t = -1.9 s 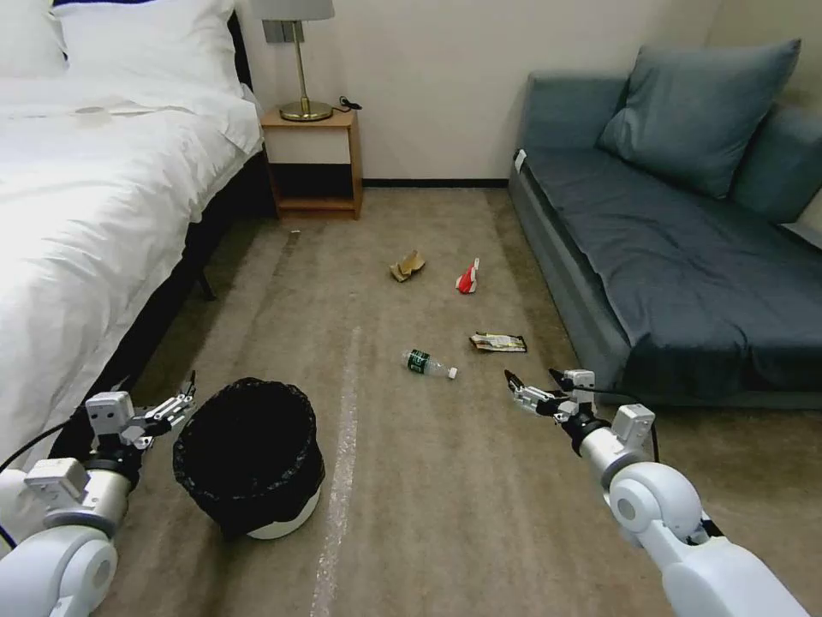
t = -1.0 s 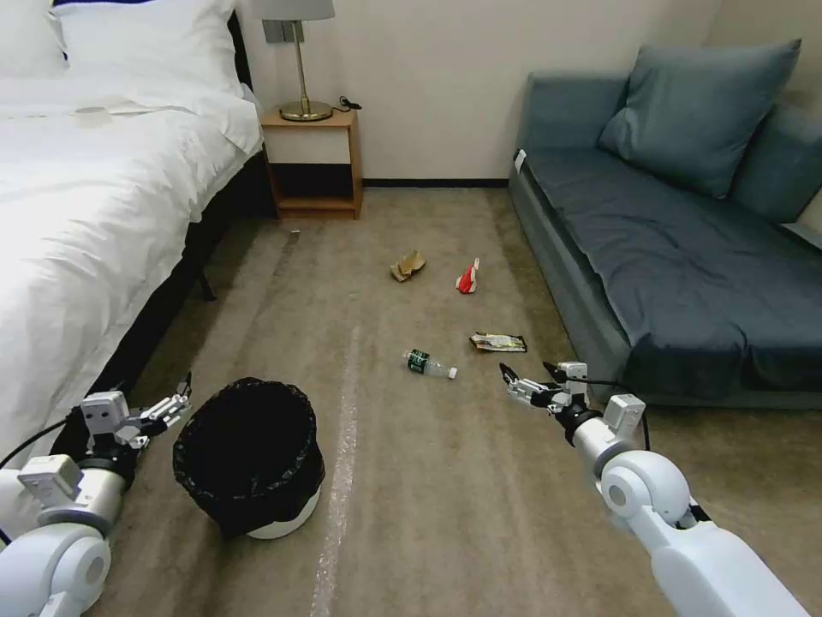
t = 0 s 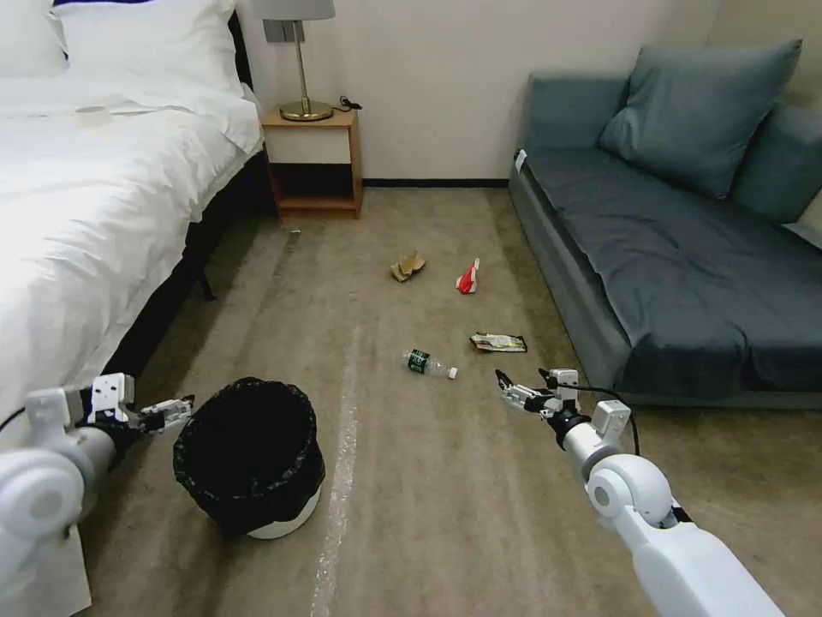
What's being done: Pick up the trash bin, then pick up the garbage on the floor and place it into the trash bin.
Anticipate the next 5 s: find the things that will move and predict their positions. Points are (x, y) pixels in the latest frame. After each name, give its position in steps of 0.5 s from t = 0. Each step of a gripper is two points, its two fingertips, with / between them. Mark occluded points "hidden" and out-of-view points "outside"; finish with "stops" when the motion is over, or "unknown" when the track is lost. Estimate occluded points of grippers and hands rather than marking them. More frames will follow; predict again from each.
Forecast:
white trash bin with black liner: (250, 458) (250, 458) (250, 458) (254, 457) (260, 451) (264, 436) (263, 423) (258, 410) (244, 393) (221, 383) (213, 379)
robot's left gripper: (132, 411)/(194, 401) (131, 400)/(191, 391) (158, 421)/(212, 413) (183, 429)/(225, 423) (208, 431)/(223, 429) (207, 416)/(220, 415) (208, 400)/(212, 401) (206, 370)/(209, 370) (205, 349)/(208, 350) (178, 339)/(181, 340) (165, 333)/(168, 334)
robot's right gripper: (541, 372)/(498, 373) (549, 381)/(506, 380) (543, 386)/(501, 382) (544, 386)/(502, 381) (556, 391)/(513, 386) (571, 394)/(526, 390) (579, 396)/(534, 392) (587, 393)/(545, 383) (581, 382)/(540, 375) (567, 374)/(527, 371) (559, 375)/(519, 373)

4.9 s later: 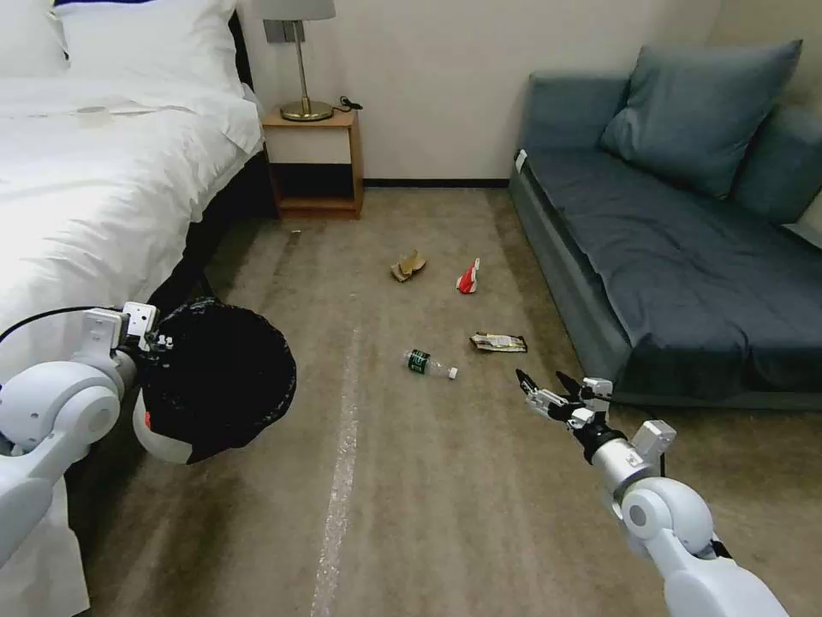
white trash bin with black liner: (213, 379) (213, 379) (213, 379) (213, 375) (212, 371) (216, 370) (218, 371) (220, 371) (221, 372) (222, 373) (238, 380)
clear plastic bottle with green label: (429, 365) (429, 369) (429, 374) (429, 386) (431, 400) (433, 422) (435, 452) (438, 483) (440, 508) (442, 529) (443, 537)
flat yellow and silver snack wrapper: (498, 342) (500, 346) (501, 351) (502, 361) (506, 373) (512, 393) (520, 418) (528, 445) (535, 466) (540, 484) (542, 491)
robot's left gripper: (166, 335)/(169, 335) (164, 332)/(167, 333) (167, 334)/(170, 335) (167, 330)/(171, 330) (167, 325)/(170, 326) (168, 325)/(171, 325) (169, 325)/(172, 325) (171, 326)/(174, 326) (173, 326)/(176, 327) (175, 326)/(178, 326) (188, 331)/(191, 332)
robot's right gripper: (559, 374)/(519, 372) (556, 376)/(517, 374) (557, 378)/(518, 377) (555, 380)/(516, 379) (552, 384)/(513, 383) (549, 386)/(510, 385) (546, 388)/(508, 386) (544, 391)/(505, 390) (543, 393)/(504, 392) (538, 399)/(499, 404) (498, 454)/(463, 475)

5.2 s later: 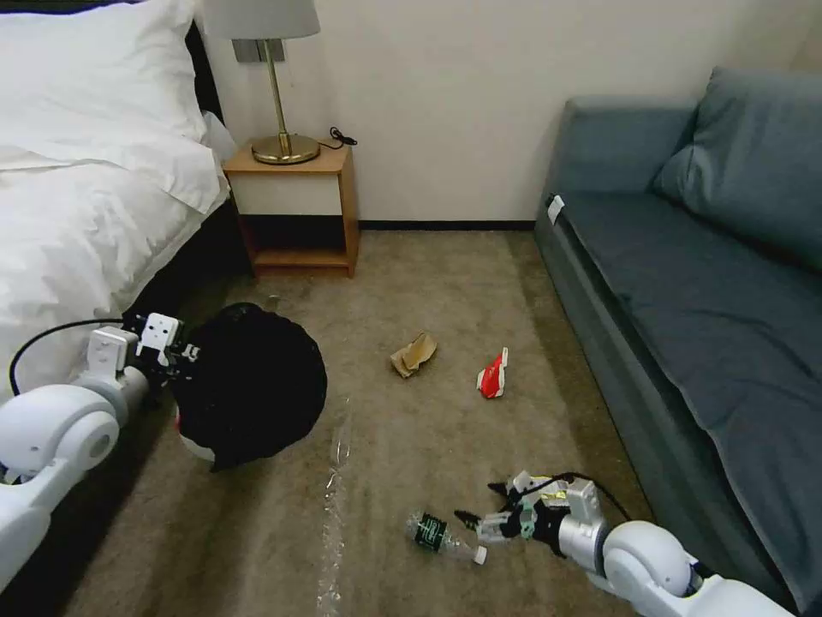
white trash bin with black liner: (248, 384) (263, 400) (268, 401) (270, 400) (270, 397) (273, 398) (279, 399) (284, 401) (290, 393) (299, 388) (303, 391)
clear plastic bottle with green label: (443, 537) (443, 537) (443, 537) (441, 537) (429, 532) (413, 515) (410, 456) (406, 397) (394, 338) (308, 330) (295, 350)
robot's left gripper: (203, 341)/(206, 342) (217, 357)/(220, 358) (225, 361)/(228, 362) (227, 359)/(230, 360) (226, 356)/(229, 357) (230, 357)/(232, 358) (233, 357)/(235, 358) (242, 362)/(244, 362) (250, 357)/(252, 358) (258, 351)/(261, 352) (259, 354)/(261, 355)
robot's right gripper: (489, 490)/(456, 517) (469, 511)/(438, 541) (462, 521)/(432, 549) (451, 527)/(422, 555) (439, 525)/(412, 547) (410, 518)/(399, 526) (398, 480)/(389, 486) (407, 397)/(398, 402) (393, 337)/(383, 342) (319, 332)/(308, 336) (301, 351)/(278, 361)

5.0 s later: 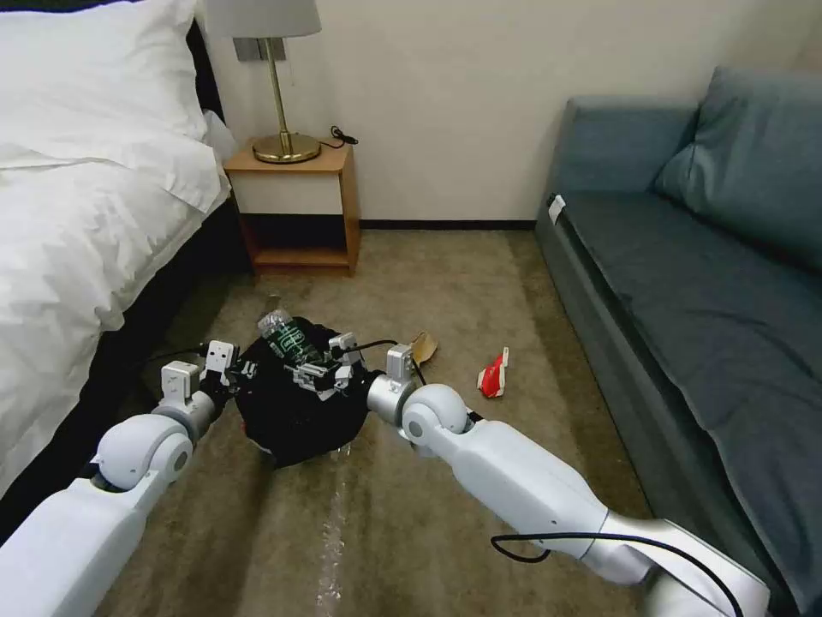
white trash bin with black liner: (303, 391) (297, 388) (290, 385) (284, 386) (286, 382) (288, 383) stops
clear plastic bottle with green label: (295, 350) (289, 369) (284, 388) (276, 406) (278, 403) (282, 404) stops
flat yellow and silver snack wrapper: hidden hidden hidden (542, 491) (542, 491) (544, 491) (555, 490) (566, 488) (562, 480) (552, 473) (541, 469)
robot's left gripper: (259, 354)/(261, 355) (256, 352)/(258, 352) (241, 349)/(243, 349) (241, 349)/(244, 350) (242, 345)/(244, 346) (244, 348)/(247, 349) stops
robot's right gripper: (301, 351)/(278, 361) (319, 343)/(280, 360) (395, 337)/(360, 351) (480, 379)/(447, 396) (508, 430)/(476, 447) (514, 459)/(482, 477) (538, 468)/(506, 486) (564, 469)/(530, 486) (579, 481)/(543, 498) (557, 486)/(537, 496) (544, 495)/(544, 495)

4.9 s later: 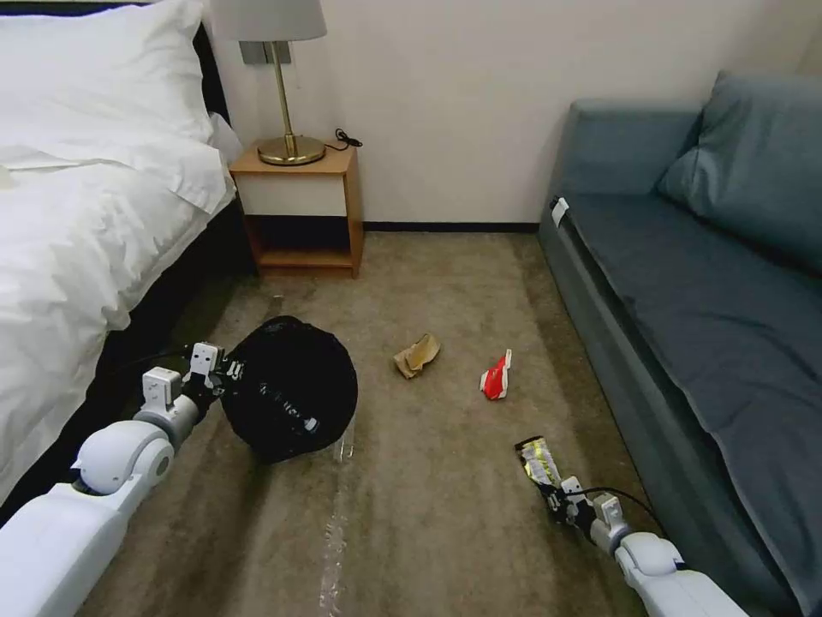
white trash bin with black liner: (289, 388) (290, 388) (295, 388) (310, 388) (331, 385) (353, 380) (369, 371) (371, 373) (343, 368) (322, 365) (309, 365)
clear plastic bottle with green label: (285, 406) (286, 405) (294, 405) (309, 404) (330, 400) (351, 396) (367, 388) (369, 389) (339, 384) (320, 382) (309, 380)
flat yellow and silver snack wrapper: (542, 469) (539, 467) (527, 456) (496, 389) (437, 355) (381, 338) (363, 346) (370, 410) (338, 406) (320, 407) (309, 407)
robot's left gripper: (246, 352)/(248, 353) (248, 352)/(251, 353) (254, 354)/(256, 354) (265, 355)/(267, 355) (290, 354)/(292, 354) (312, 349)/(314, 350) (328, 343)/(330, 344) (332, 345)/(334, 345) (305, 342)/(307, 342) (276, 337)/(278, 337) (262, 339)/(265, 339)
robot's right gripper: (544, 494)/(543, 495) (541, 493)/(541, 493) (529, 470)/(529, 470) (507, 414)/(507, 414) (444, 338)/(444, 338) (379, 351)/(379, 351) (370, 367)/(367, 368) (401, 342)/(376, 355) (495, 327)/(456, 338) (544, 362)/(507, 368) (550, 383)/(514, 389)

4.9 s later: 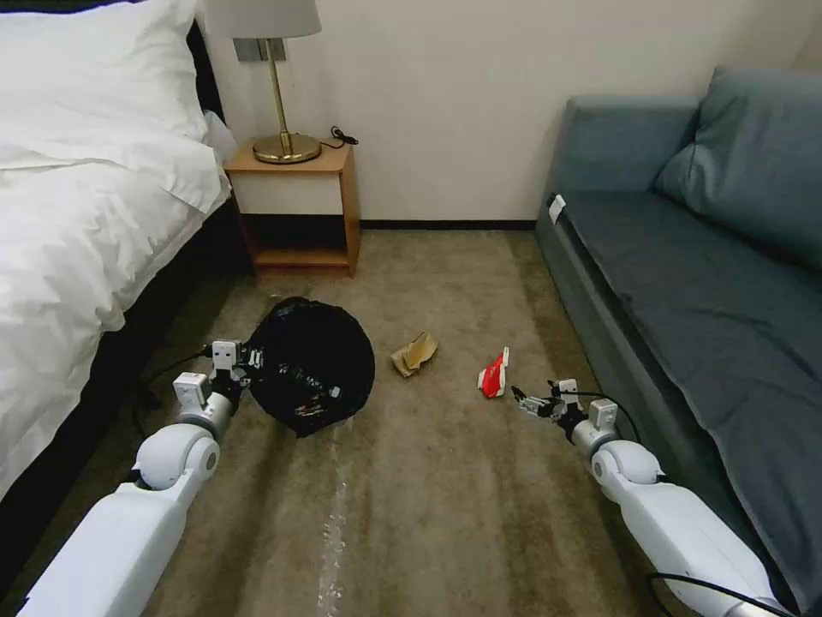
white trash bin with black liner: (310, 365) (308, 365) (304, 368) (297, 366) (290, 364) (292, 366) (293, 368) (296, 368) (299, 371) stops
clear plastic bottle with green label: (310, 381) (308, 379) (303, 383) (297, 382) (292, 381) (294, 383) (296, 385) stops
flat yellow and silver snack wrapper: (310, 407) (308, 406) (304, 410) (298, 408) (292, 406) (294, 408) (296, 410) (299, 409) (300, 411) stops
robot's left gripper: (264, 339)/(266, 339) (260, 338)/(262, 338) (257, 342)/(259, 342) (250, 341)/(252, 341) (242, 339)/(244, 339) (243, 340)/(245, 340) (247, 343)/(249, 343) stops
robot's right gripper: (550, 382)/(514, 389) (543, 383)/(507, 388) (539, 385)/(504, 389) (537, 382)/(502, 387) (530, 383)/(495, 388) (531, 386)/(496, 390) (528, 385)/(494, 389) (525, 386)/(491, 390) (521, 389)/(487, 392) (522, 393)/(488, 399) (525, 419)/(489, 425)

